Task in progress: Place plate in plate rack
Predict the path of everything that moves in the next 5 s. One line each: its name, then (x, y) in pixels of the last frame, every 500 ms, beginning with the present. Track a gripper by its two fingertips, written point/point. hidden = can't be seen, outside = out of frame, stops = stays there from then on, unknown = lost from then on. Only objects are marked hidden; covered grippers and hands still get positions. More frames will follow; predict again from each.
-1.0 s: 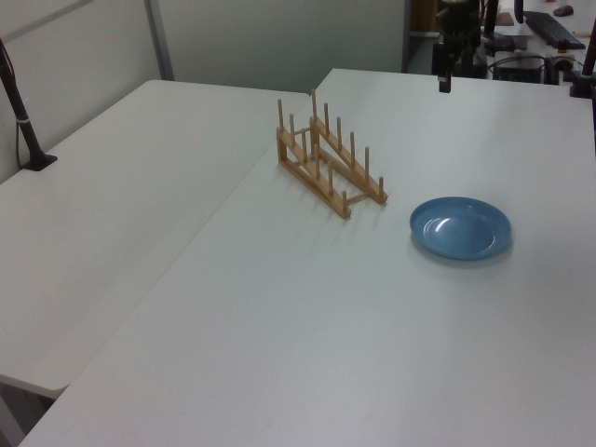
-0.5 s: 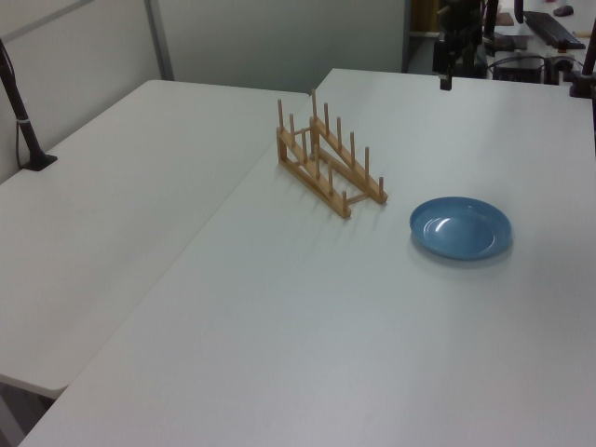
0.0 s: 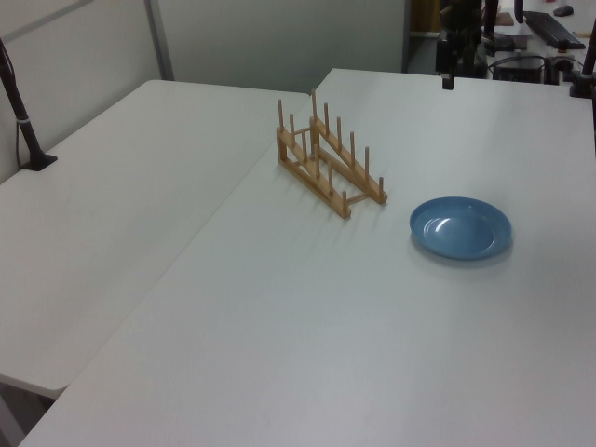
blue plate: (461, 228) (461, 228) (461, 228) (462, 230) (446, 234) (417, 207) (355, 134) (308, 61) (305, 36) (310, 39) (306, 58)
gripper: (467, 70)/(448, 88) (457, 108)/(449, 126) (449, 177)/(450, 195) (443, 203)/(446, 216) (443, 208)/(444, 210) (421, 179)/(421, 180) (377, 110)/(376, 111) (335, 42)/(334, 43) (335, 16)/(334, 17) (340, 18)/(339, 19) (334, 37)/(333, 38)

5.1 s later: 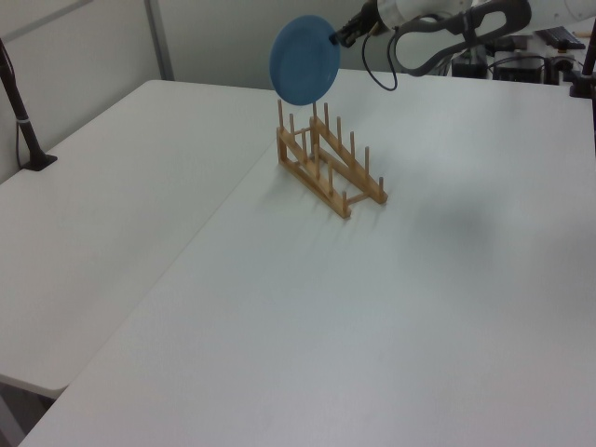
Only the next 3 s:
blue plate: (305, 61) (301, 75) (300, 94) (302, 99) stops
gripper: (334, 40)/(333, 41) (330, 54)/(329, 55) (328, 71)/(327, 73) (333, 74)/(328, 81) (344, 52)/(326, 73) (365, 58)/(344, 69) (421, 92)/(401, 106)

